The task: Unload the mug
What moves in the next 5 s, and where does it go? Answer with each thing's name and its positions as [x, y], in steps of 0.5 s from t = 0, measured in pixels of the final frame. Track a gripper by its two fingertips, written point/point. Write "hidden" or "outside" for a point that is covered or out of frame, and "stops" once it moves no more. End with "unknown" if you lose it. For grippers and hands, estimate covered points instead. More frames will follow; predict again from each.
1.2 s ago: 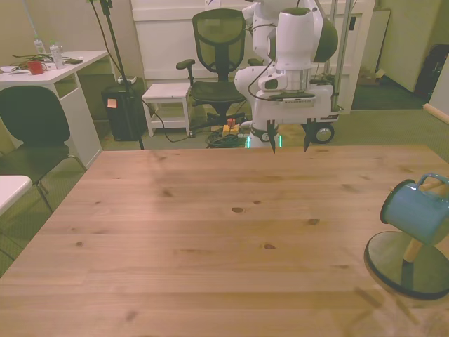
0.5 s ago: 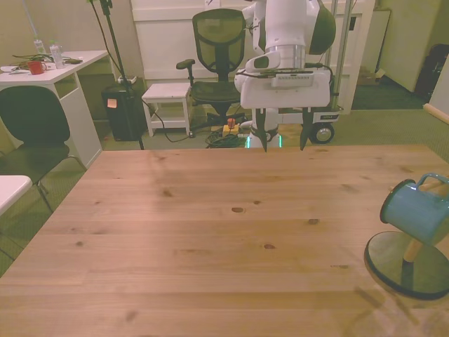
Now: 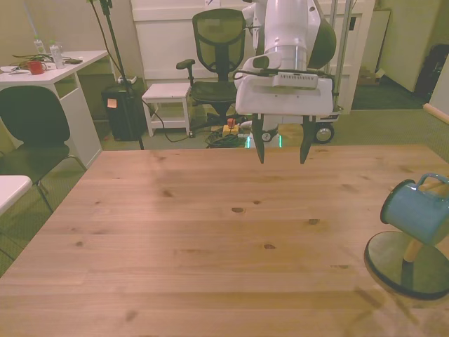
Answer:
blue enamel mug: [419, 211] [419, 211] [419, 211] [419, 210] [418, 210] [421, 212] [427, 216] [431, 218] [430, 212] [430, 207] [417, 201]
wooden mug tree with black base: [419, 241] [419, 241] [419, 241] [419, 241] [419, 241] [419, 241] [421, 243] [422, 245] [424, 246] stops
gripper: [264, 159]/[301, 159] [304, 191]/[341, 188] [336, 202]/[371, 196] [372, 223]/[406, 214] [375, 226]/[409, 216] [378, 224]/[405, 216] [390, 218]/[402, 214] [396, 213]/[396, 213] [398, 207]/[398, 207] [404, 193]/[404, 193] [401, 186]/[401, 186]

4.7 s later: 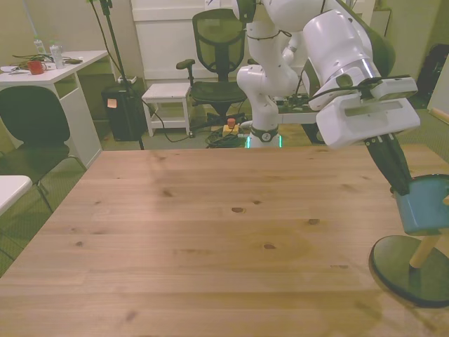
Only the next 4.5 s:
blue enamel mug: [429, 204] [409, 199] [389, 194] [346, 188] [286, 186] [262, 193] [259, 194] stops
gripper: [405, 188]/[405, 188] [395, 185]/[395, 185] [379, 173]/[380, 173] [320, 170]/[321, 170] [257, 173]/[257, 173] [244, 183]/[245, 183] [245, 185]/[245, 185] [247, 187]/[247, 186] [244, 187]/[245, 187] [228, 162]/[242, 158]

